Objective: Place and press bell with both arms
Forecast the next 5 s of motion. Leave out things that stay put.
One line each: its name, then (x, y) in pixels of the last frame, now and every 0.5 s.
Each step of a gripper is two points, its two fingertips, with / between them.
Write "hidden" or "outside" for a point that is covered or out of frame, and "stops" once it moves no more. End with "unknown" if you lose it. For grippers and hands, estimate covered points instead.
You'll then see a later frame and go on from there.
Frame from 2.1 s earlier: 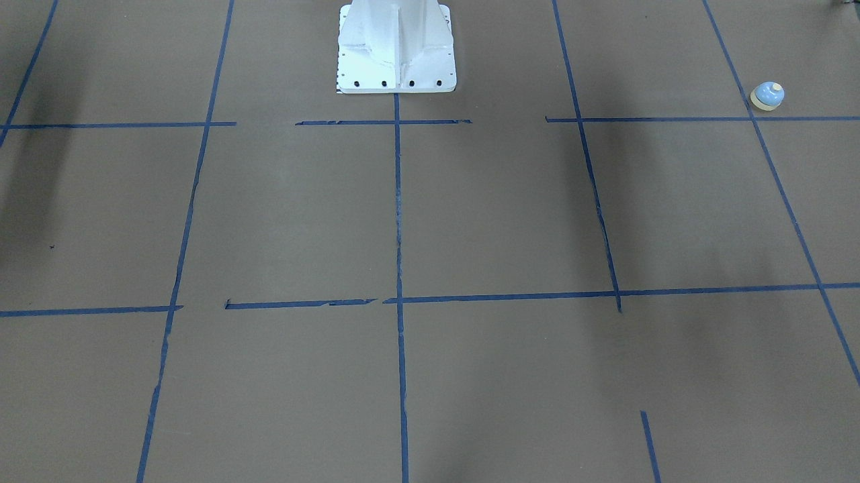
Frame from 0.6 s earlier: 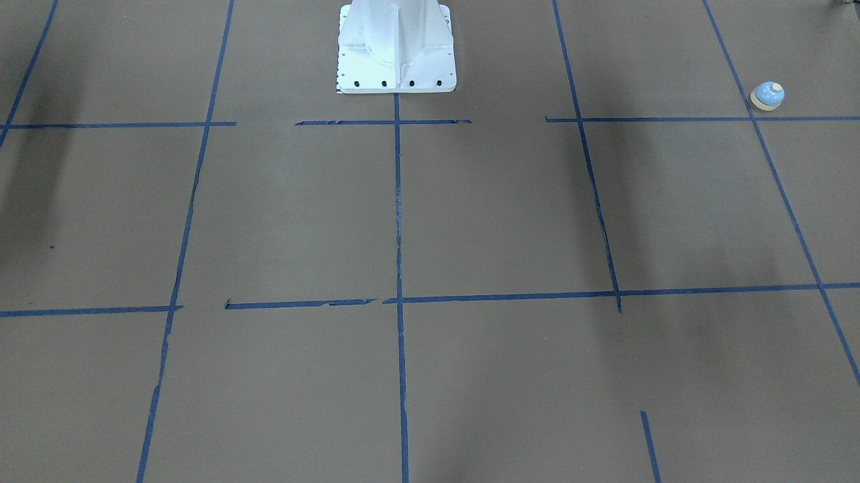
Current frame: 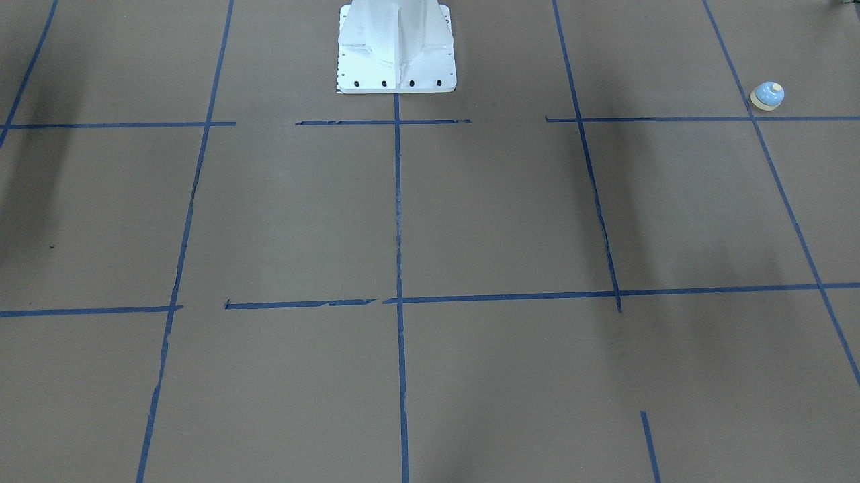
small blue bell: (767, 95) (767, 95) (767, 95) (767, 95) (767, 95) (767, 95) (767, 95) (748, 100) (725, 106) (695, 115) (589, 154)
robot's left gripper: outside outside/(857, 141) (847, 130)/(804, 126) (809, 106)/(770, 100) (798, 98)/(760, 92) (790, 101)/(753, 94) (786, 105)/(749, 97) (786, 103)/(750, 96) (758, 105)/(733, 98) (703, 122)/(678, 113) (586, 151)/(559, 148)

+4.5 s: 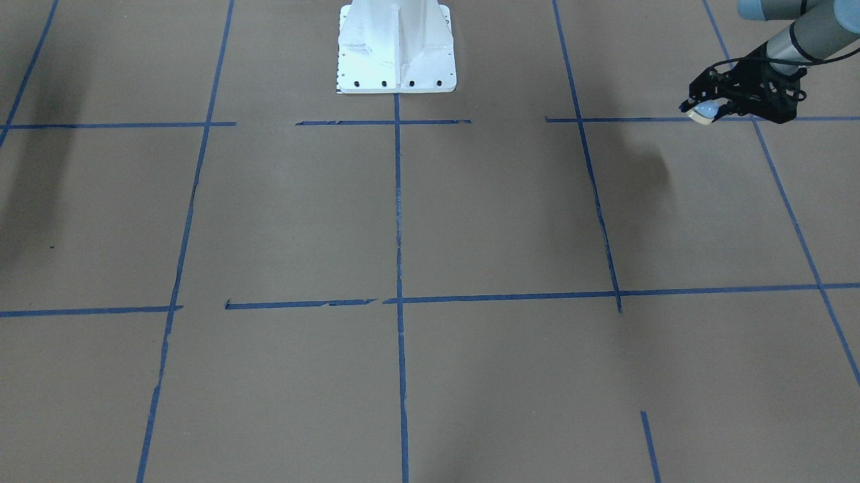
small blue bell: (704, 111) (598, 150) (492, 189) (423, 224) (403, 246) (399, 252) stops
robot's left gripper: (709, 118)/(684, 109) (598, 149)/(571, 145) (489, 180)/(458, 182) (433, 222)/(402, 228) (415, 237)/(384, 243) (415, 247)/(382, 252) (422, 256)/(373, 263) (453, 239)/(402, 241) (568, 211)/(519, 210) (646, 186)/(598, 181) (659, 177)/(611, 172)
robot's right gripper: outside outside outside outside outside outside outside outside (117, 195)/(63, 206) (322, 203)/(269, 207) (385, 217)/(374, 215)

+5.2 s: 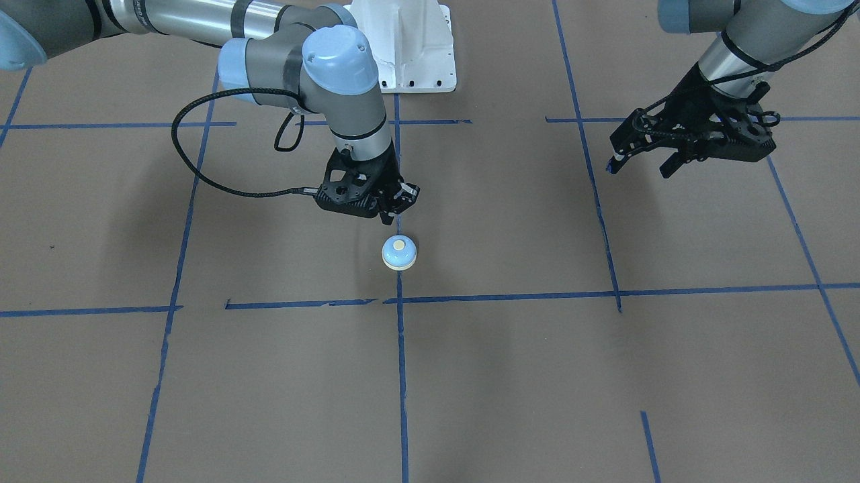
robot's left gripper: (660, 175)/(613, 170) (662, 173)/(615, 168) (663, 170)/(616, 165) (663, 169)/(616, 164) (679, 172)/(630, 166) (748, 174)/(697, 166) (851, 171)/(795, 159) outside/(855, 142) outside outside outside
robot's right gripper: (388, 219)/(388, 219) (400, 232)/(400, 232) (399, 246)/(399, 246) (400, 240)/(400, 240) (296, 225)/(295, 224) (140, 200)/(98, 202) outside outside outside stops

